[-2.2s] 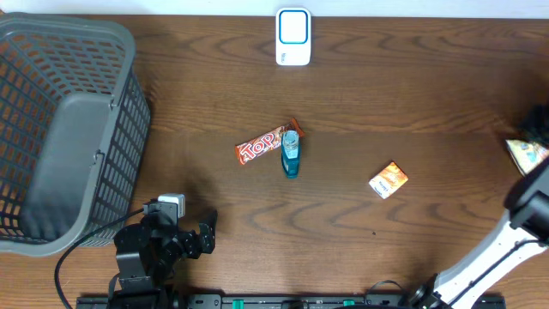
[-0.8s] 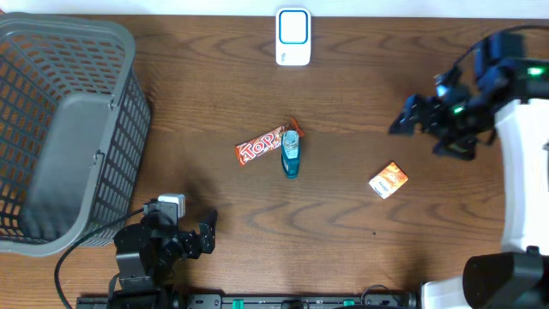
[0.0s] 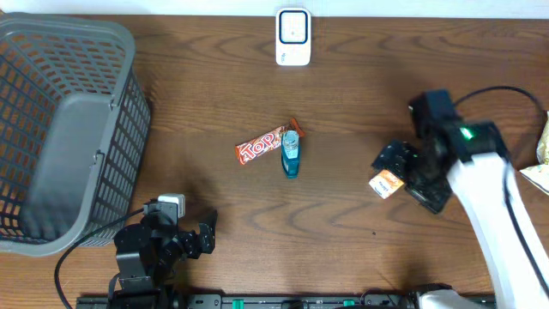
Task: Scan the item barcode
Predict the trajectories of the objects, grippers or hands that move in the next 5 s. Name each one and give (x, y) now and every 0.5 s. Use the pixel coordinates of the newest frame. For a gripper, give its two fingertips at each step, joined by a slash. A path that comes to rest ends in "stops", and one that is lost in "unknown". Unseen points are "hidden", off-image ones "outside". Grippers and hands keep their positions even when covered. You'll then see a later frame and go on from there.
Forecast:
small orange tissue pack: (389, 179) (389, 179) (389, 179) (387, 178) (361, 171) (338, 165) (333, 164) (334, 164) (335, 162) (337, 152) (342, 111)
robot's right gripper: (379, 168)/(417, 198) (382, 176)/(408, 205) (383, 186)/(400, 206) (383, 185)/(394, 198) (387, 188)/(387, 188) (339, 178)/(339, 178) (340, 178)/(340, 178) (340, 178)/(340, 178) (340, 177)/(340, 177) (342, 166)/(342, 166) (350, 115)/(350, 115)

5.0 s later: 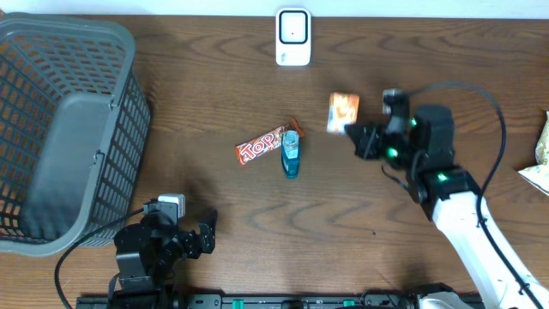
small orange tissue pack: (343, 113) (327, 72) (311, 31) (314, 20) (335, 33) hidden (525, 131) stops
robot's right gripper: (348, 121)/(348, 121) (342, 50)/(342, 50) (310, 22)/(310, 22) (317, 27)/(317, 27) (388, 55)/(388, 55) (517, 111)/(517, 111) (498, 88)/(538, 110) (394, 55)/(431, 83) (279, 108)/(325, 115) (269, 135)/(311, 137) (273, 143)/(302, 143)

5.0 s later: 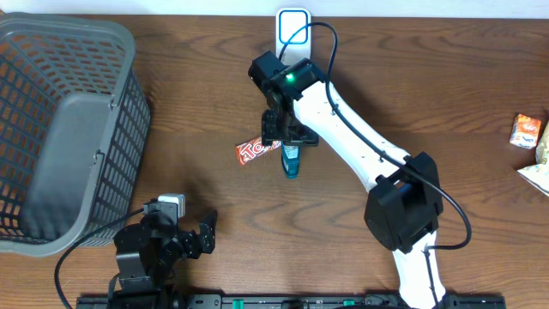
teal mouthwash bottle: (291, 154) (290, 154) (296, 155) (313, 153) (327, 145) (343, 142) (355, 141) (342, 136) (328, 135) (326, 173) (325, 199)
robot's right gripper: (273, 143)/(302, 143) (279, 144)/(296, 144) (289, 145)/(301, 144) (313, 140)/(321, 141) (326, 131)/(334, 130) (349, 133)/(358, 128) (358, 120)/(370, 116) (333, 115)/(346, 112) (322, 117)/(334, 114) (318, 116)/(340, 111) (309, 121)/(348, 113)

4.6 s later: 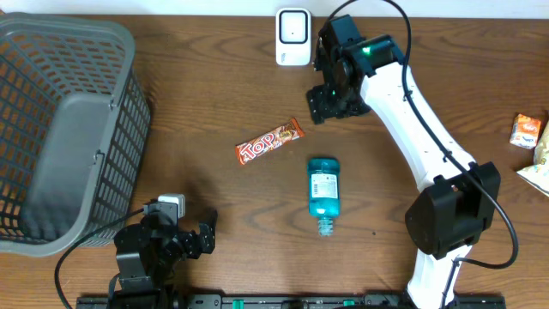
teal mouthwash bottle: (324, 193) (325, 202) (326, 206) (326, 206) (326, 206) (327, 206) (328, 207) (314, 193) (300, 174) (307, 166) (314, 171)
robot's right gripper: (313, 117)/(343, 110) (313, 127)/(351, 119) (299, 158)/(344, 146) (304, 205)/(347, 196) (312, 212)/(350, 206) (313, 212)/(342, 205) (332, 210)/(340, 207) (294, 192)/(303, 190) (296, 170)/(305, 172) (304, 156)/(321, 173) (303, 131)/(334, 158)

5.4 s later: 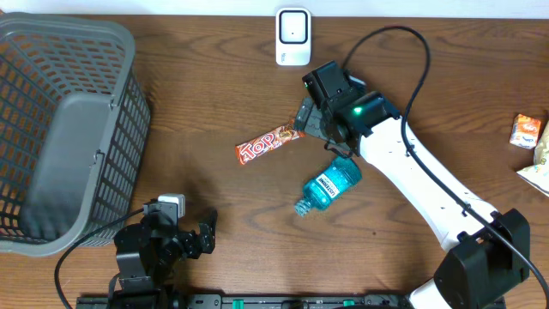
teal mouthwash bottle: (330, 185) (331, 188) hidden hidden hidden (323, 179) (319, 182) (314, 185) (307, 184) (300, 182) (300, 182)
robot's right gripper: (305, 118)/(345, 133) (292, 161)/(331, 157) (286, 203)/(314, 215) (292, 198)/(314, 212) (301, 204)/(307, 208) (297, 190)/(304, 193) (319, 200)/(326, 203) (326, 178)/(335, 183) (306, 168)/(340, 169) (287, 190)/(313, 154) (280, 202)/(291, 169)

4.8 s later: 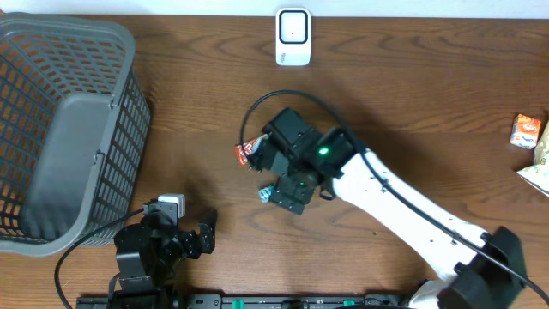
teal mouthwash bottle: (300, 182) (300, 182) (297, 185) (295, 174) (308, 138) (314, 129) (310, 125) (315, 115) (314, 113) (310, 112) (310, 108)
robot's right gripper: (279, 200)/(295, 160) (281, 199)/(290, 169) (281, 195)/(286, 178) (279, 182)/(283, 173) (290, 119)/(296, 112) (304, 125)/(305, 115) (307, 126)/(306, 114) (308, 113)/(309, 103) (309, 111)/(311, 101) (307, 108)/(310, 95) (307, 99)/(310, 86)

